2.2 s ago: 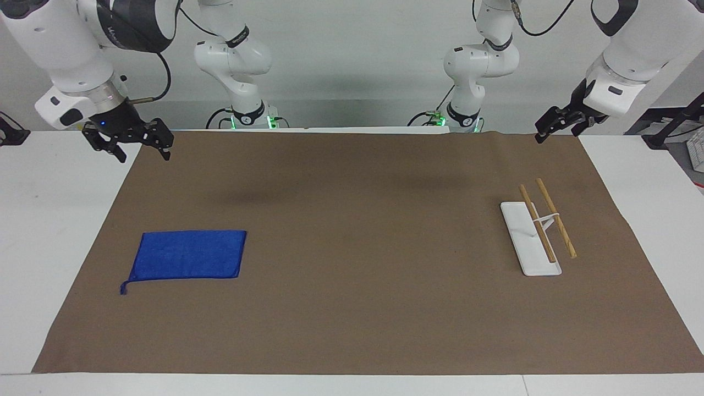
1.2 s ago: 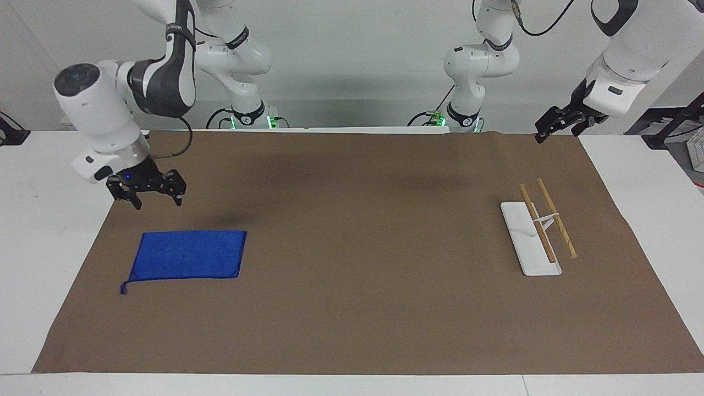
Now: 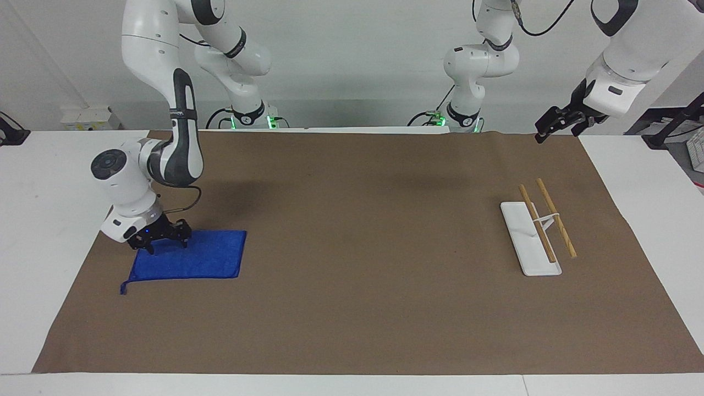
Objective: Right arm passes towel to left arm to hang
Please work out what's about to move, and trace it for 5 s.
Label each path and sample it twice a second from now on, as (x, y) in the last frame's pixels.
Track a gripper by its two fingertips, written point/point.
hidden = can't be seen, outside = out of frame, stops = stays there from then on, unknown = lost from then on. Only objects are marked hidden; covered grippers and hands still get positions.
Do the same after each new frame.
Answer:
blue towel: (188, 254) (188, 254) (189, 254) (209, 248) (245, 229) (320, 206) (391, 187) (421, 177) (427, 176) stops
robot's left gripper: (541, 140)/(575, 133) (541, 140)/(575, 133) (541, 140)/(575, 133) (541, 140)/(575, 133) (541, 140)/(575, 133) (541, 139)/(574, 132) (521, 167)/(534, 147) (481, 193)/(468, 166) (467, 190)/(448, 164) (458, 192)/(442, 172) (448, 186)/(448, 186)
robot's right gripper: (154, 252)/(185, 245) (158, 253)/(187, 247) (171, 253)/(179, 251) (187, 243)/(192, 242) (235, 212)/(240, 213) (322, 185)/(326, 187) (383, 171)/(386, 173) (416, 160)/(418, 163) stops

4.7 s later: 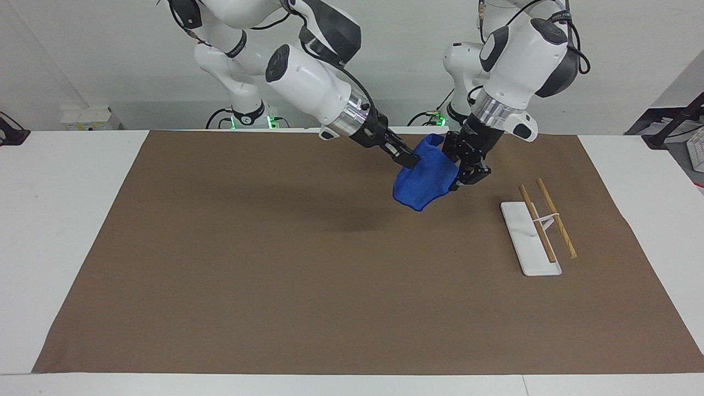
blue towel: (426, 176) (428, 179) (433, 183) (465, 201) (499, 213) (534, 217) (554, 217) (557, 217) (565, 213) (558, 216) (551, 217)
robot's left gripper: (454, 190)/(444, 177) (448, 187)/(448, 186) (449, 187)/(448, 187) (470, 195)/(470, 194) (518, 206)/(517, 205) (554, 207)/(553, 206) (582, 207)/(582, 206) (587, 206)/(587, 206) (597, 205)/(597, 204) (592, 207)/(592, 206) (580, 208)/(579, 206)
robot's right gripper: (417, 160)/(419, 163) (417, 160)/(419, 163) (413, 158)/(419, 165) (360, 171)/(387, 175) (245, 202)/(280, 200) (147, 185)/(187, 187) (137, 176)/(177, 177) (141, 175)/(181, 175) stops

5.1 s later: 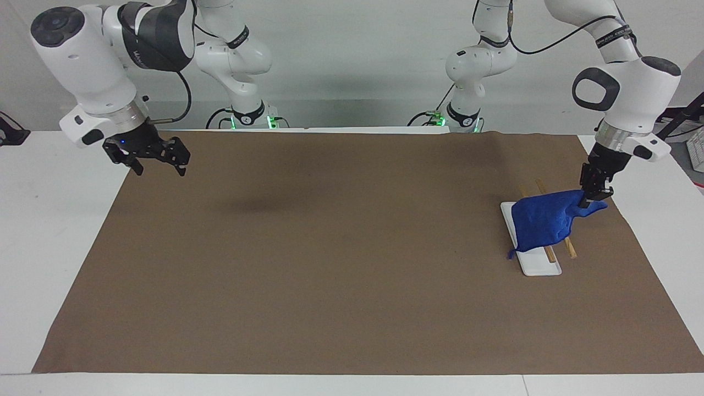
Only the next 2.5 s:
robot's left gripper: (585, 207)/(583, 204) (609, 201)/(601, 184) (611, 180)/(615, 158) (554, 150)/(585, 140) (541, 138)/(576, 133) (541, 138)/(577, 134)

